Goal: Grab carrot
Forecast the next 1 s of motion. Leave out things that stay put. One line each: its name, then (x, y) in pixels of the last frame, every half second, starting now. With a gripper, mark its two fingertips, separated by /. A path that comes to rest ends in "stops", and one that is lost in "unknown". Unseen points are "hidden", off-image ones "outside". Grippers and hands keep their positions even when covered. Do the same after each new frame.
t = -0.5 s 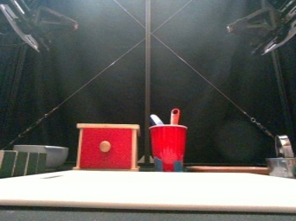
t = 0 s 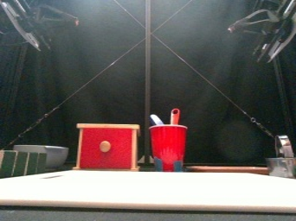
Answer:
left gripper: (77, 22)/(40, 50) (79, 27)/(41, 53) (80, 30)/(42, 55)

